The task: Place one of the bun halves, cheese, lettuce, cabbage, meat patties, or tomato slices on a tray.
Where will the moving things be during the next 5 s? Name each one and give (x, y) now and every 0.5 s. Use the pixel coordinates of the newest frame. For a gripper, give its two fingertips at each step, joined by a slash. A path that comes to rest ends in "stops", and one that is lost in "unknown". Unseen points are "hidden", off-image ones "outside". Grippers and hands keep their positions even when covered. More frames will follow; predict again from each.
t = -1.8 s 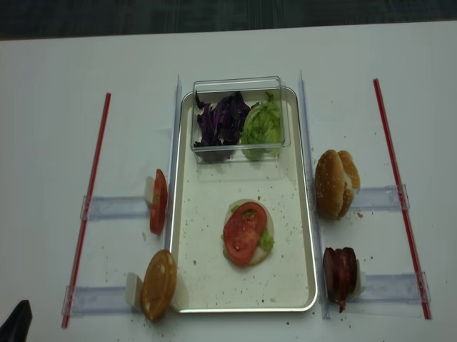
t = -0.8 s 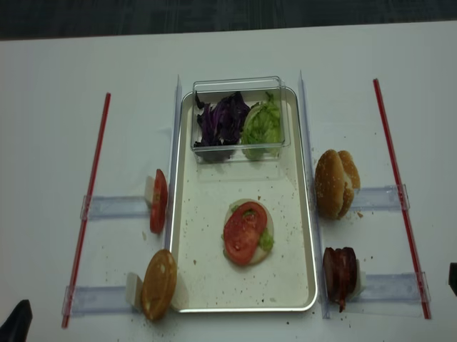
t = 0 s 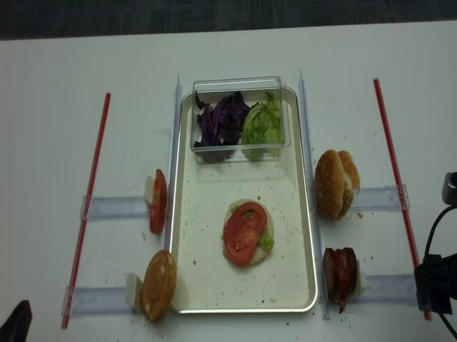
robot's right gripper: outside outside (449, 260)/outside (405, 255)/outside (311, 253)/(359, 249) (296, 262)/(343, 258) (291, 264)/(337, 260) (290, 262)/(336, 259) (291, 268)/(335, 264) (299, 269)/(333, 266) (326, 268)/(336, 266)

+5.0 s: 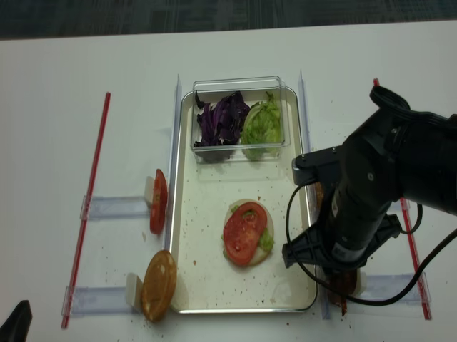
round meat slice: (331, 271) (331, 269) (326, 247) (317, 224) (309, 201) (294, 199) (269, 205) (240, 215) (241, 223) (243, 229) (251, 232)
robot's right gripper: (323, 268)/(337, 266) (326, 265)/(336, 264) (319, 241)/(329, 240) (315, 234)/(325, 232) (300, 200)/(309, 199) (308, 193)/(317, 192) (249, 196)/(257, 195) (226, 200)/(234, 200) (228, 210)/(236, 210) (227, 216)/(235, 216) (223, 221)/(264, 218)

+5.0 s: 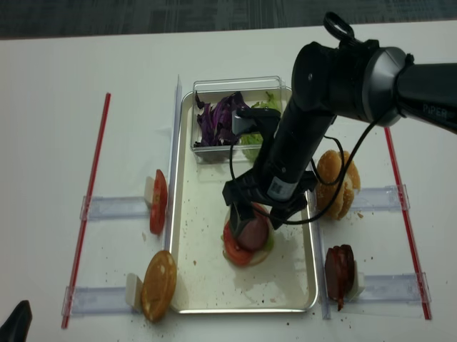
robot's right gripper: (223, 221)/(262, 218) (221, 218)/(265, 215) (209, 175)/(257, 173) (230, 153)/(282, 148) (288, 154)/(342, 142) (381, 114)/(441, 115) (427, 106)/outside (437, 179)/outside (452, 262)/outside outside outside

